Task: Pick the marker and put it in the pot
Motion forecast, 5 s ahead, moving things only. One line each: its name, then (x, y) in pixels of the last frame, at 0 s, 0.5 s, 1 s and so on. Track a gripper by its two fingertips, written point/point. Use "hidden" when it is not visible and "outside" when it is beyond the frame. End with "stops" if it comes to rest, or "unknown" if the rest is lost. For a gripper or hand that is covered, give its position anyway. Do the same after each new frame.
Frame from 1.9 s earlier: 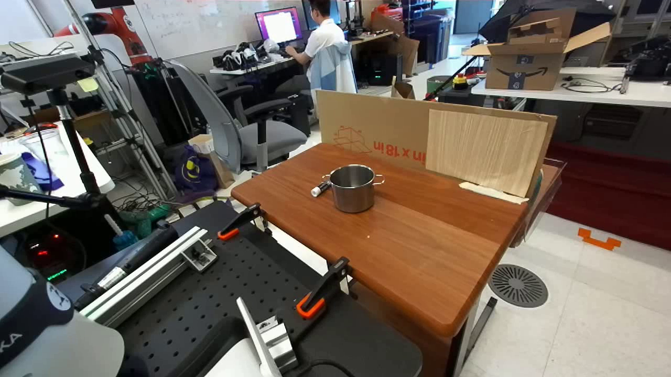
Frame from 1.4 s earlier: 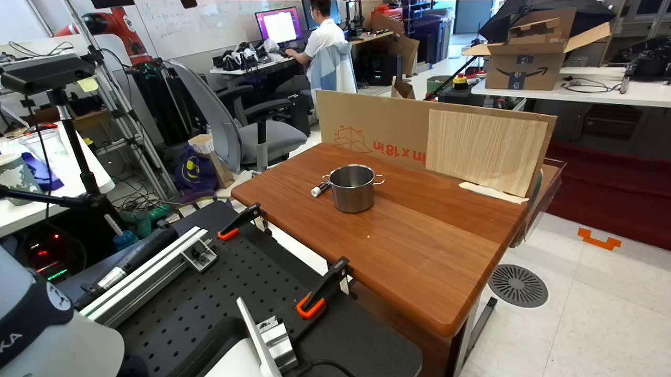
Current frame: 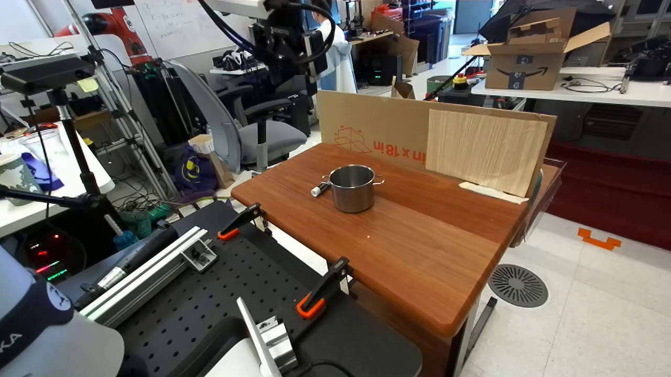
gripper: (312, 93)/(278, 84) (325, 116)/(295, 103) (333, 134)/(305, 120) (334, 149)/(308, 134) (334, 167)/(309, 152) (337, 173)/(313, 159) (338, 175)/(315, 161) (339, 175)/(316, 162) (342, 169)/(319, 156) (344, 172)/(320, 160) (341, 180)/(321, 171)

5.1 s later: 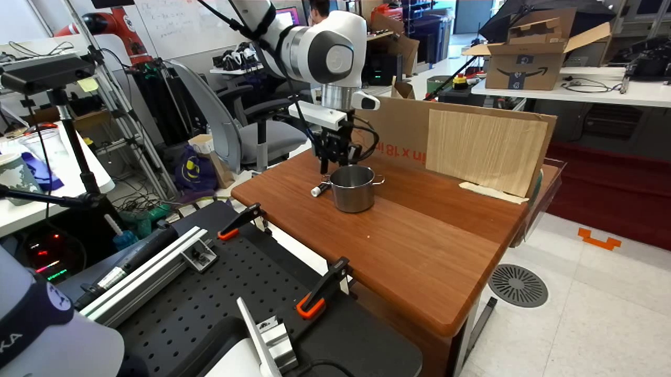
black and white marker: (329, 183) (328, 176) (326, 166) (325, 142) (327, 121) (343, 124) (355, 129) (359, 141) (363, 151) (365, 155) (362, 163)
gripper: (341, 180)/(325, 174) (338, 177)/(333, 175) (337, 163)/(332, 161) (335, 132)/(329, 132) (340, 112)/(334, 113) (358, 111)/(351, 113) (369, 113)/(364, 115) (372, 122)/(367, 123) (376, 135)/(372, 135) (377, 140)/(372, 139) (372, 153)/(367, 152)

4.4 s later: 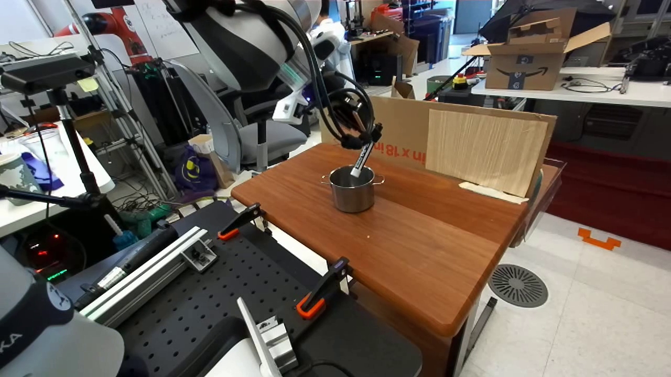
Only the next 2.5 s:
black and white marker: (366, 153) (363, 162) (360, 170) (359, 175) stops
gripper: (378, 137)/(373, 137) (372, 151)/(367, 150) (376, 156)/(362, 152) (379, 150)/(358, 146) (378, 124)/(356, 122) (373, 122)/(350, 120)

